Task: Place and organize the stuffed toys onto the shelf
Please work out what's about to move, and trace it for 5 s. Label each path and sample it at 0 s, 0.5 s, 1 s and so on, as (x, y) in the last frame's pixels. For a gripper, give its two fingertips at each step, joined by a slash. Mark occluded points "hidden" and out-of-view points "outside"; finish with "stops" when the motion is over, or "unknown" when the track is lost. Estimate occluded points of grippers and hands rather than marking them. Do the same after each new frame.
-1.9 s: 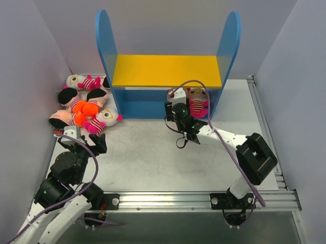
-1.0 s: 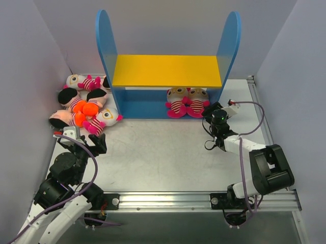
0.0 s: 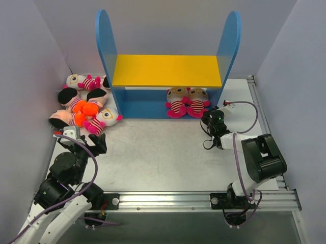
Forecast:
robot's right gripper: (205, 113)/(207, 113) (204, 110)/(205, 110) (204, 108)/(206, 109) (206, 111)/(208, 111) (201, 107)/(209, 109) (187, 105)/(198, 106) (180, 107)/(191, 108) (183, 107)/(184, 107) (184, 107)/(186, 107) (187, 107)/(188, 107) (182, 108)/(189, 109)

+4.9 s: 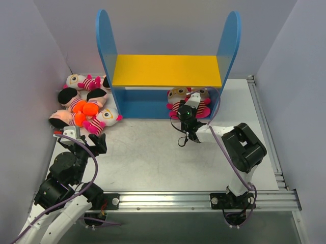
robot's left gripper: (85, 135)/(104, 133) (85, 135)/(104, 133) (85, 135)/(104, 133) (85, 135)/(104, 133) (85, 135)/(104, 133) (85, 135)/(104, 133) (90, 134)/(108, 132) (88, 126)/(105, 120) (82, 121)/(95, 113) (96, 134)/(104, 128) (104, 137)/(114, 129)
robot's right gripper: (183, 108)/(189, 109) (178, 106)/(189, 106) (162, 117)/(175, 112) (158, 125)/(169, 119) (159, 122)/(170, 116) (156, 121)/(168, 115) (165, 116)/(182, 109) (190, 119)/(210, 114) (191, 123)/(210, 119) stops

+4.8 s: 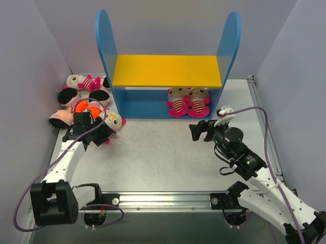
pink and white striped plush panda: (107, 125) (107, 125) (109, 128) (119, 135) (137, 143) (145, 146) (146, 148) (146, 148) (147, 149) (150, 148) (148, 140)
robot's left gripper: (108, 138)/(115, 132) (83, 126)/(96, 117) (95, 132)/(105, 126) (109, 139)/(109, 139) (127, 140)/(127, 140) (139, 147)/(140, 147) (130, 143)/(144, 142) (126, 138)/(141, 139) (131, 144)/(144, 142) (141, 151)/(152, 149) (145, 145)/(145, 145)
robot's right gripper: (191, 125)/(209, 120) (190, 125)/(208, 121) (188, 127)/(206, 122) (181, 131)/(196, 124) (162, 145)/(174, 138) (158, 148)/(171, 144) (167, 145)/(181, 140) (170, 146)/(184, 140) (170, 146)/(184, 140) (169, 146)/(183, 140) (164, 148)/(178, 142)

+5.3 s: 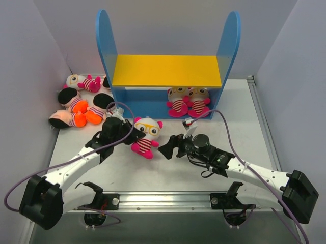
pink and white striped plush panda: (146, 136) (145, 124) (147, 125) (146, 127) (152, 125) (151, 110) (153, 108) (154, 103) stops
robot's left gripper: (144, 134)/(144, 134) (143, 124)/(143, 124) (145, 126)/(145, 125) (145, 127)/(145, 127) (119, 125)/(131, 121) (88, 132)/(106, 129) (84, 135)/(103, 132) stops
robot's right gripper: (159, 148)/(172, 143) (151, 145)/(161, 141) (149, 143)/(158, 140) (152, 142)/(154, 142) (155, 141)/(157, 141) (153, 124)/(155, 123) (155, 122)/(157, 122) (157, 112)/(159, 111) (160, 114)/(162, 113) (159, 111)/(163, 110) (157, 111)/(164, 109)

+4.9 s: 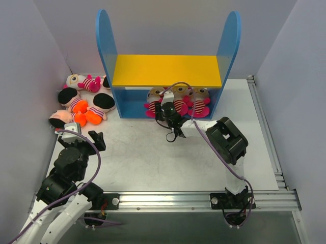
robot's left gripper: (83, 135)/(101, 132) (82, 135)/(101, 132) (82, 135)/(101, 132) (82, 135)/(101, 132) (82, 135)/(101, 132) (82, 135)/(101, 132) (83, 135)/(102, 132) (89, 134)/(108, 132) (89, 128)/(106, 122) (76, 100)/(91, 91) (77, 94)/(88, 84)
robot's right gripper: (157, 111)/(164, 109) (159, 110)/(162, 110) (161, 108)/(164, 108) (160, 108)/(166, 108) (157, 109)/(168, 108) (156, 105)/(168, 104) (170, 108)/(183, 106) (192, 109)/(212, 109) (193, 114)/(213, 113) (188, 107)/(208, 104) (179, 111)/(197, 104)

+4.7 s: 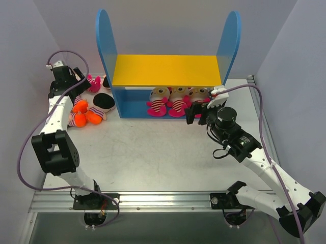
pink and white striped plush panda: (83, 83) (82, 83) (81, 79) (81, 77) (81, 77) (82, 77) (82, 76) (81, 74) (75, 67) (72, 80) (109, 123)
robot's left gripper: (74, 94)/(88, 85) (78, 94)/(89, 84) (85, 92)/(92, 84) (86, 92)/(92, 85) (84, 89)/(89, 81) (83, 81)/(84, 79) (83, 85)/(86, 79) (86, 83)/(86, 83) (77, 70)/(77, 70) (71, 81)/(71, 81) (106, 126)/(106, 126)
robot's right gripper: (186, 108)/(205, 104) (176, 112)/(194, 105) (173, 113)/(189, 106) (171, 113)/(188, 107) (170, 113)/(187, 107) (170, 114)/(186, 108) (169, 114)/(186, 107) (169, 114)/(185, 107) (175, 110)/(192, 103) (178, 118)/(194, 111) (160, 144)/(172, 136)

